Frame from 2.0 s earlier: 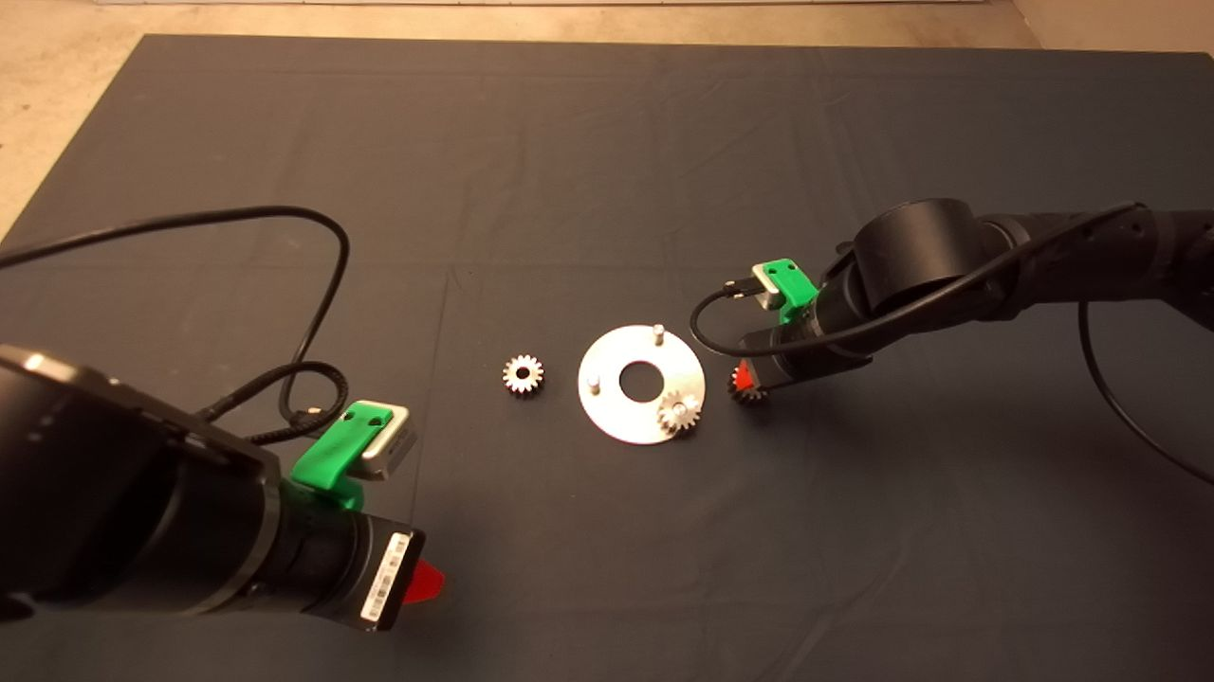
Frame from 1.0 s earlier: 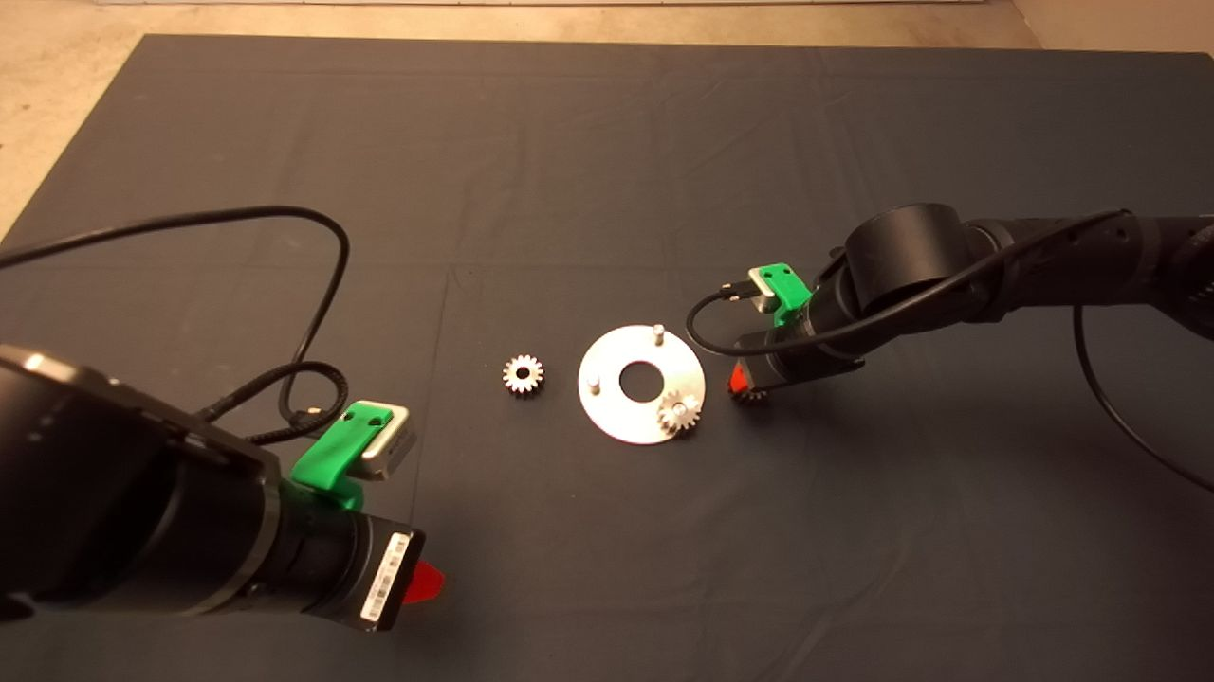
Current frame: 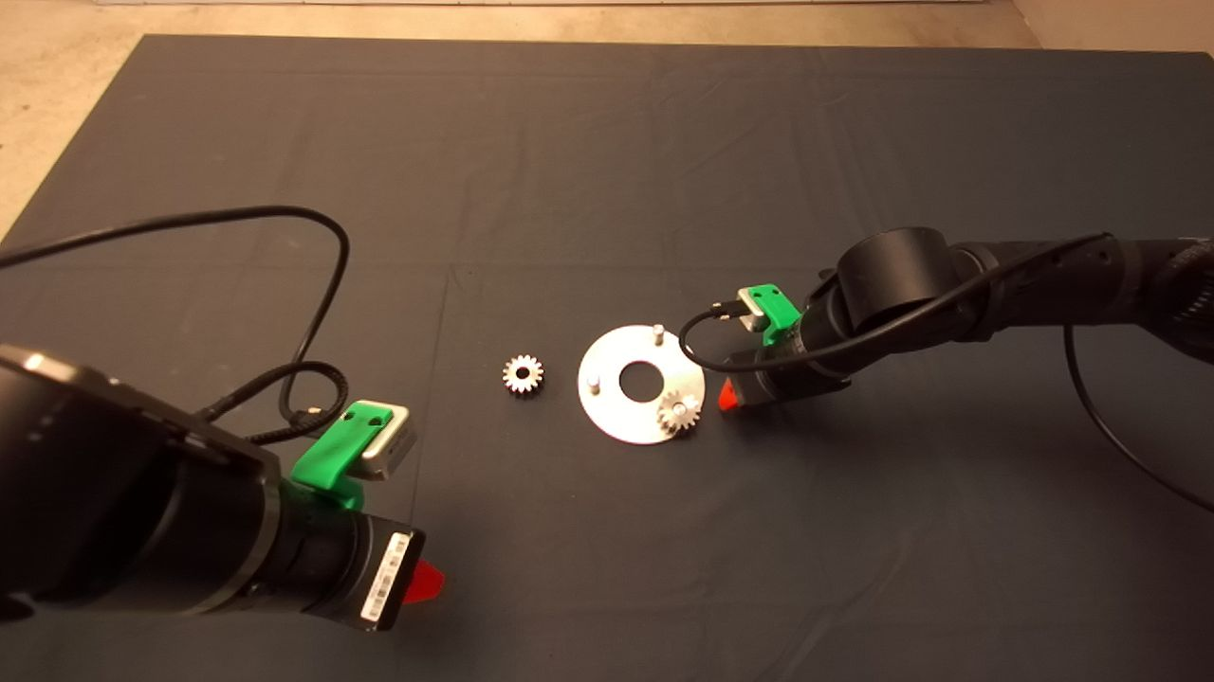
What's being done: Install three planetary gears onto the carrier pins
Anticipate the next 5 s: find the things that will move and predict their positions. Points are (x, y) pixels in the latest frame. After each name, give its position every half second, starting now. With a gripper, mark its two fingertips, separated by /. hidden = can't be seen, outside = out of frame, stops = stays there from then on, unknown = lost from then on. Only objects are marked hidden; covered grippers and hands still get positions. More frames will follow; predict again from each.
small silver gear: hidden hidden (749, 385) (750, 385) (751, 385) (749, 379) (739, 349) (729, 319) (660, 314) stops
robot's right gripper: (727, 402)/(775, 393) (730, 395)/(778, 386) (720, 390)/(766, 382) (723, 385)/(767, 376) (728, 383)/(761, 377) (731, 383)/(760, 377) (732, 383)/(759, 377) (735, 335)/(763, 329) (650, 311)/(679, 305) (637, 311)/(666, 305) (638, 313)/(666, 307)

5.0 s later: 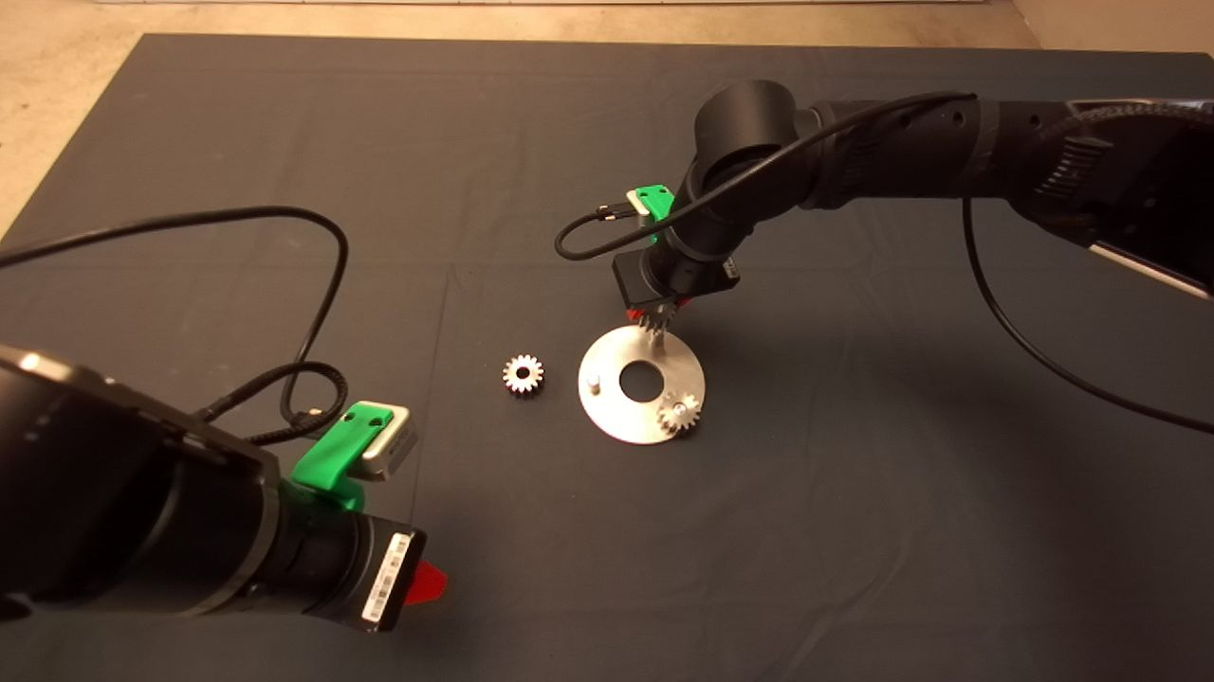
small silver gear: (653, 314) (656, 323) (658, 325) (660, 327) stops

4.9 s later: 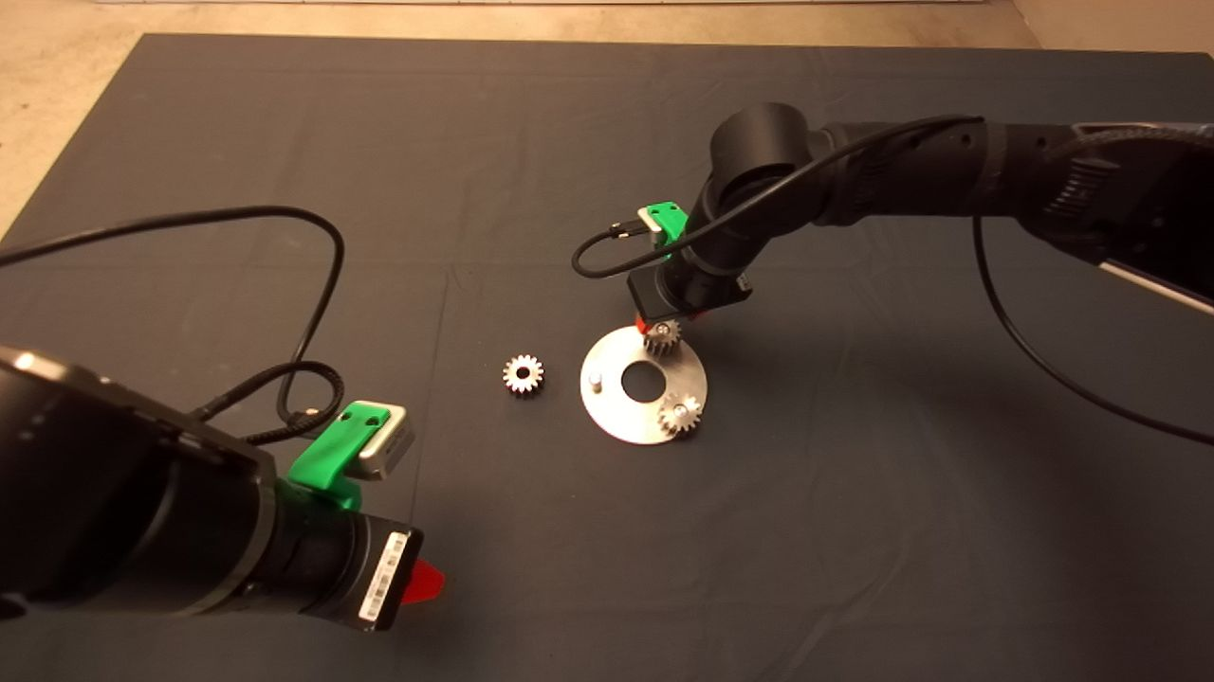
robot's left gripper: (361, 573)/(427, 587) (360, 572)/(426, 587) (376, 569)/(438, 595) (378, 502)/(426, 543) (421, 400)/(461, 438) (463, 392)/(500, 429) (500, 388)/(533, 424) (501, 367)/(533, 401) (514, 370)/(545, 404) stops
robot's right gripper: (644, 328)/(684, 318) (707, 294)/(745, 290) (987, 340)/(1042, 331) (1045, 403)/(1105, 396) (1057, 408)/(1119, 401) stops

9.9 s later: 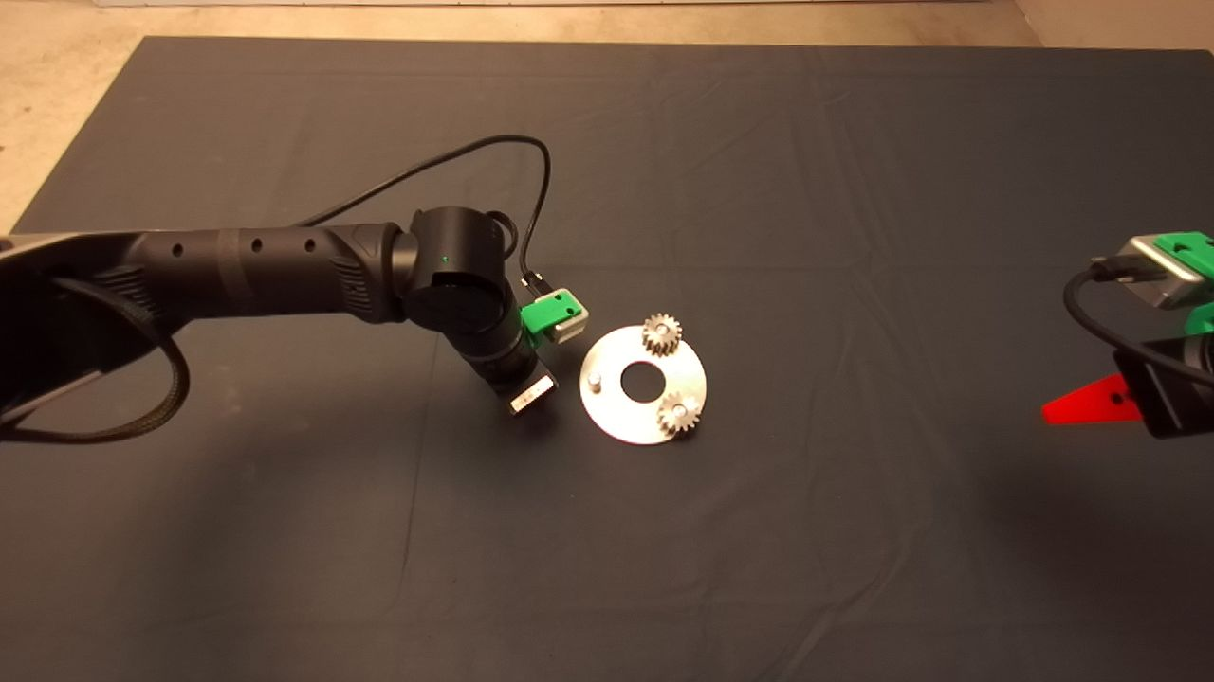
robot's left gripper: (512, 376)/(529, 397) (513, 377)/(528, 395) (508, 383)/(521, 399) (514, 370)/(527, 387) (528, 355)/(541, 373) (543, 367)/(555, 385) (560, 374)/(572, 393) (575, 377)/(586, 395) stops

